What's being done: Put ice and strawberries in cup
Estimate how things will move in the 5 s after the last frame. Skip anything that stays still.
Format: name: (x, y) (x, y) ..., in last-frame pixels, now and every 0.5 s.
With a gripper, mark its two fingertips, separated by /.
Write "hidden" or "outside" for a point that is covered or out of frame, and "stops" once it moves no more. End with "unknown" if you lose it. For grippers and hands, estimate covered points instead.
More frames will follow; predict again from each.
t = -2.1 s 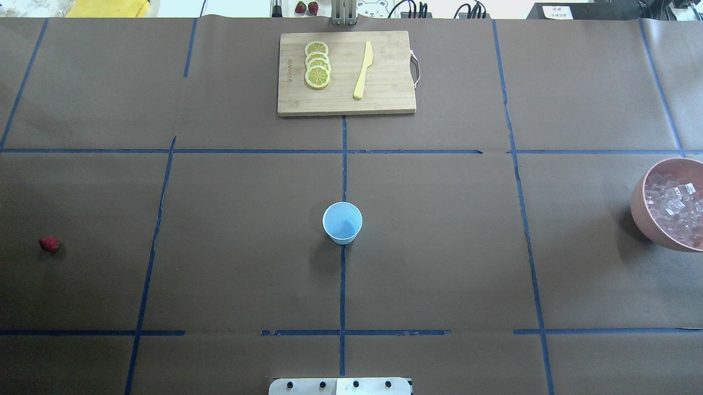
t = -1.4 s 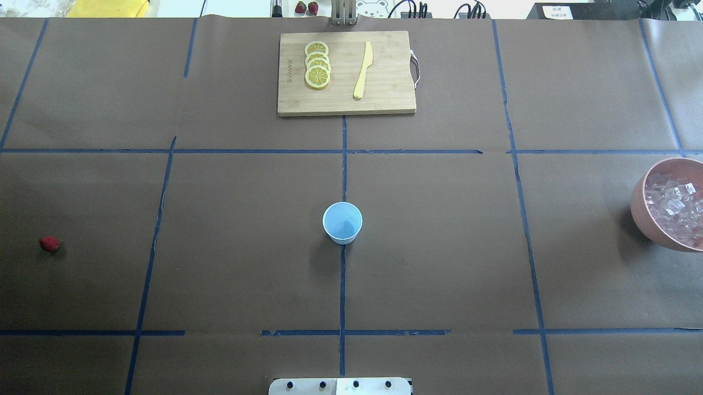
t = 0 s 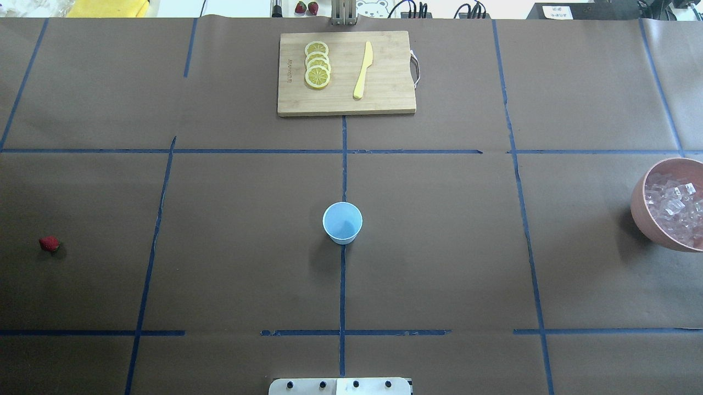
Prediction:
clear ice cube: (688, 190) (688, 190) (688, 190) (688, 190) (688, 190) (688, 190) (688, 189) (671, 189) (590, 189) (509, 189) (387, 196)
right gripper: outside outside outside outside (698, 192)/(695, 206) (696, 190)/(693, 205) (696, 187)/(693, 201) (678, 184)/(675, 196) (592, 185)/(595, 194) (505, 186)/(514, 192) (381, 193)/(395, 198)

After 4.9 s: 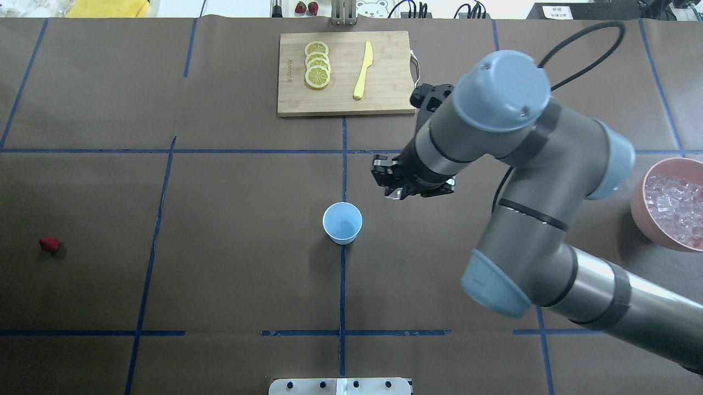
clear ice cube: (393, 194) (347, 207) (343, 225) (339, 232) stops
right gripper: (388, 192)/(401, 196) (341, 202)/(356, 207) (334, 205)/(359, 213) (357, 184)/(396, 197) (488, 144)/(525, 159) (632, 157)/(669, 169) outside outside (700, 173)/(702, 182) (686, 178)/(702, 185) (679, 181)/(702, 189)

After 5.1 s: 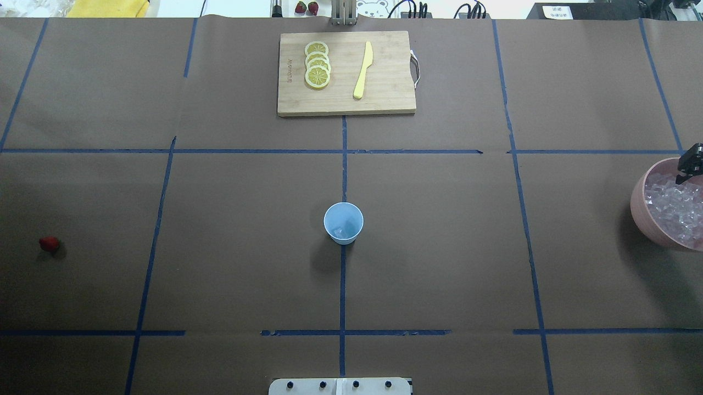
clear ice cube: (685, 194) (685, 194) (685, 194) (691, 186) (619, 179) (497, 173) (385, 183) (341, 196) (341, 207) (344, 217) (346, 224)
right gripper: (678, 182)/(702, 190) (676, 184)/(702, 191) (679, 187)/(698, 193) (685, 181)/(700, 187) (612, 174)/(626, 182) (491, 167)/(502, 177) (379, 178)/(391, 188) (334, 191)/(348, 201) (333, 192)/(350, 205) (333, 191)/(356, 209) (381, 173)/(407, 195)

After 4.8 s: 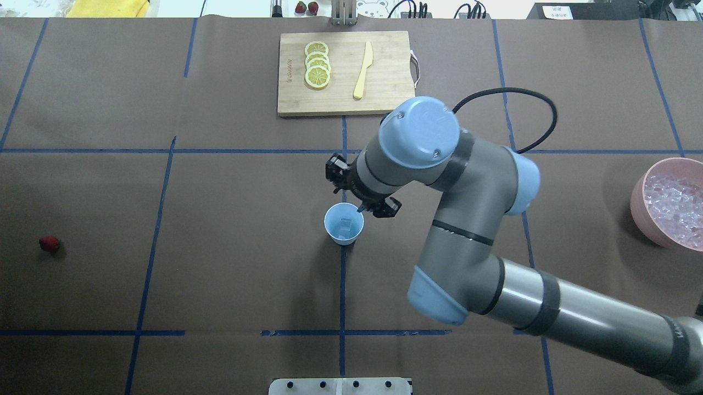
right gripper: (334, 191)/(359, 211) (453, 145)/(478, 172) (551, 160)/(579, 186) (647, 183)/(677, 207) (674, 185)/(697, 212) (678, 178)/(701, 208) (668, 170)/(691, 200) (661, 171)/(682, 200) (655, 176)/(676, 205) (652, 181)/(671, 208) (652, 186)/(667, 207)

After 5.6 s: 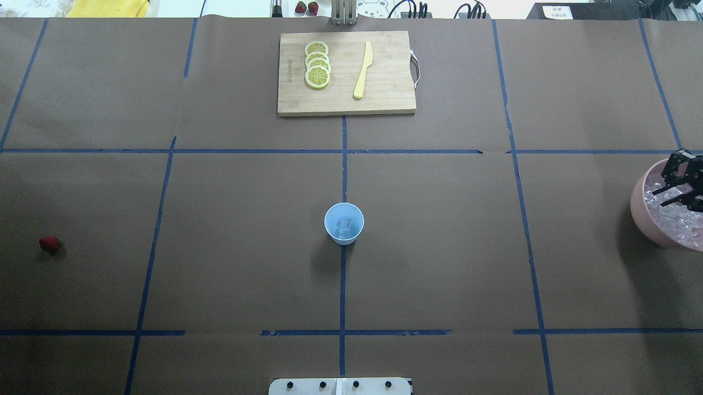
clear ice cube: (657, 200) (664, 196) (602, 176) (489, 183) (370, 200) (341, 212) (341, 221) (341, 227) stops
right gripper: (652, 193)/(661, 205) (659, 188)/(668, 201) (599, 168)/(608, 181) (486, 174)/(495, 187) (366, 192)/(375, 204) (336, 199)/(348, 214) (336, 203)/(349, 221) (343, 185)/(360, 208) (454, 142)/(488, 185) (511, 144)/(552, 179) (515, 145)/(557, 180)
left gripper: outside outside outside outside outside outside outside outside outside (55, 223)/(37, 219) (63, 237)/(45, 234)

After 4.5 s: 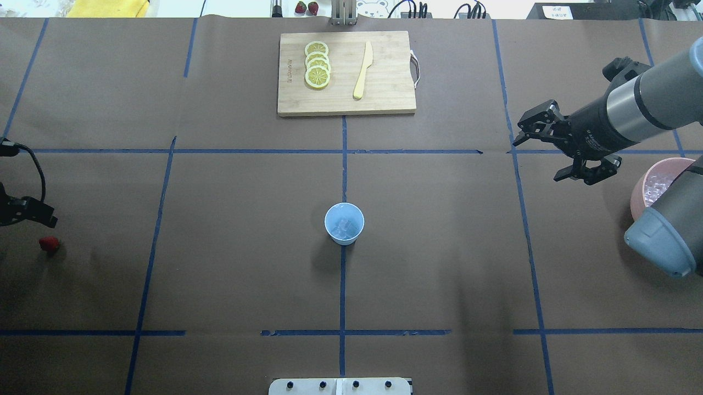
red strawberry: (49, 244) (49, 244) (49, 244) (49, 244) hidden hidden (228, 208) (338, 217) (342, 221) (340, 226) (338, 229)
right gripper: (513, 144)/(555, 179) (515, 145)/(557, 180) (515, 146)/(557, 180) (515, 146)/(557, 180) (516, 146)/(558, 180) (520, 146)/(561, 180) (531, 146)/(573, 179) (538, 143)/(581, 175) stops
left gripper: (55, 223)/(37, 219) (63, 237)/(45, 234) (62, 242)/(43, 240) (63, 245)/(44, 243) (65, 244)/(54, 239) (108, 230)/(97, 228) (237, 206)/(224, 208) (345, 212)/(332, 216) (354, 210)/(337, 214) (358, 208)/(335, 212) (360, 205)/(334, 210)

